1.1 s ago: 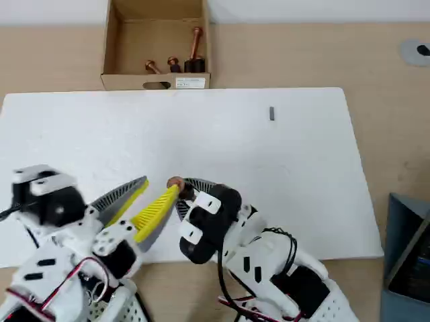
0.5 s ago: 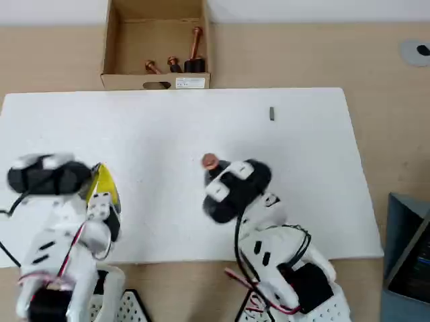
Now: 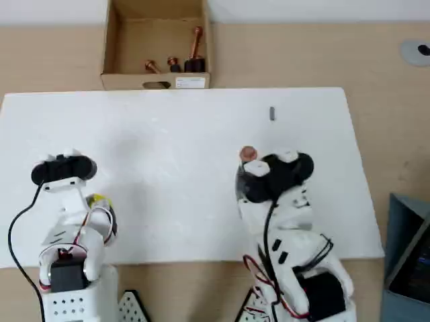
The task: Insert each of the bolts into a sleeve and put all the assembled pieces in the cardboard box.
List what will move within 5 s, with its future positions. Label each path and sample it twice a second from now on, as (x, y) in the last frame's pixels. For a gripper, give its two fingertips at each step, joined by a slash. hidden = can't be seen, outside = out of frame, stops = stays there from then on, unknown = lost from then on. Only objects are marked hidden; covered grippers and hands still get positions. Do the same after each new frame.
copper bolt with black sleeve: (249, 164) (245, 123) (206, 62) hidden hidden hidden (174, 58) stops
copper bolt with black sleeve: (175, 66) (175, 66) (175, 66) (175, 66) hidden hidden (166, 68) stops
right gripper: (241, 171)/(256, 165) (236, 129)/(251, 123) (200, 67)/(214, 59) (181, 52)/(194, 41) (174, 54)/(187, 40) (171, 54)/(183, 30) (169, 44)/(181, 12) (174, 40)/(189, 10) (205, 56)/(220, 32) (248, 81)/(261, 66) (282, 108)/(293, 103)

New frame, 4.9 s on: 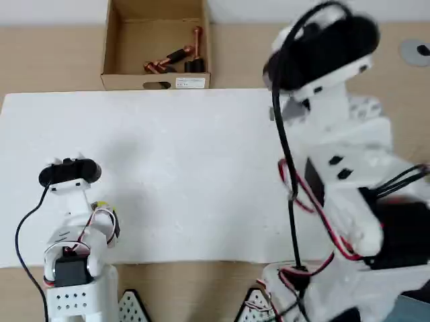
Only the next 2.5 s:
right gripper: (282, 101)/(294, 94) (275, 144)/(283, 141) (262, 181)/(268, 179) (257, 185)/(262, 184) stops

